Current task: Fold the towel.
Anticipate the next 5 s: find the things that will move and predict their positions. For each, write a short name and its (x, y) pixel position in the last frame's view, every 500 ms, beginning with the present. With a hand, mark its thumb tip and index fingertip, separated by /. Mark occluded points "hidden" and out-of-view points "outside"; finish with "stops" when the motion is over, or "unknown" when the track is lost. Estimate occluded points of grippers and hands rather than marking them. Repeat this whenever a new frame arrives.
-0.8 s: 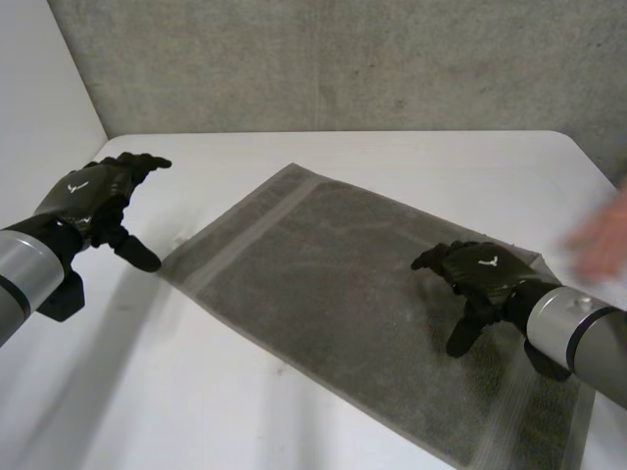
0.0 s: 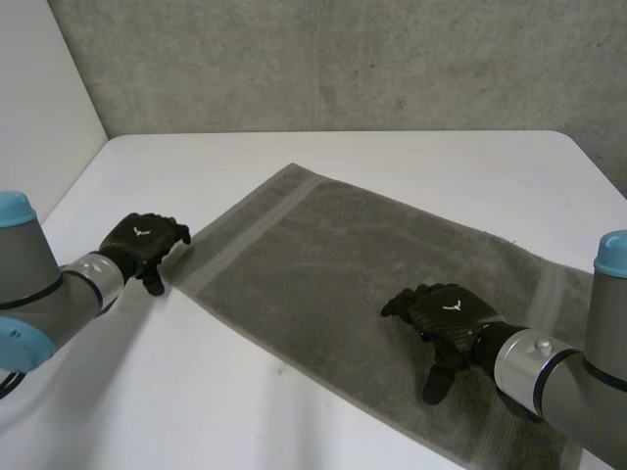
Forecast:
grey towel: (390, 308) (390, 308) (390, 308) (390, 308) (390, 308) (390, 308) (387, 309) (370, 309) (360, 308) (360, 301) (355, 289)
left robot hand: (158, 292)/(187, 241) (175, 282)/(203, 237) (180, 278)/(200, 248) (187, 282)/(215, 242) (179, 294)/(209, 250) (183, 279)/(208, 240) (184, 262)/(197, 248) (154, 264)/(165, 248) (137, 264)/(148, 249) (139, 268)/(151, 253) (139, 278)/(150, 265)
right robot hand: (430, 400)/(383, 313) (431, 408)/(382, 324) (431, 412)/(381, 328) (430, 414)/(381, 330) (428, 420)/(377, 337) (428, 423)/(377, 341) (431, 419)/(383, 336) (441, 451)/(391, 364) (444, 468)/(393, 380) (442, 421)/(404, 361) (475, 361)/(450, 328)

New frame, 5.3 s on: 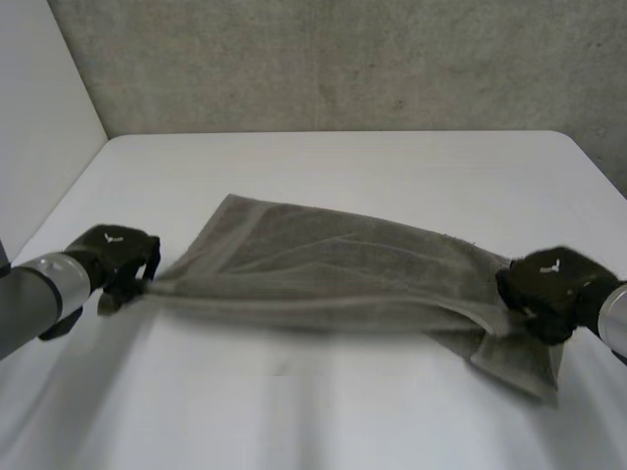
grey towel: (348, 280) (364, 291) (358, 34) (353, 250) (351, 247) (348, 244) (348, 270) (347, 290) (344, 268) stops
left robot hand: (137, 291)/(148, 279) (168, 281)/(180, 268) (127, 20)/(140, 5) (175, 269)/(186, 252) (156, 256)/(166, 238) (156, 261)/(166, 243) (137, 309)/(147, 293) (134, 320)/(146, 306) (172, 243)/(188, 219) (167, 236)/(201, 165) (159, 262)/(196, 190)
right robot hand: (527, 325)/(505, 301) (511, 308)/(491, 283) (549, 73)/(534, 41) (482, 298)/(457, 275) (479, 335)/(456, 272) (481, 291)/(475, 271) (541, 331)/(521, 310) (557, 313)/(529, 290) (494, 209)/(480, 188) (500, 205)/(479, 155) (532, 314)/(499, 246)

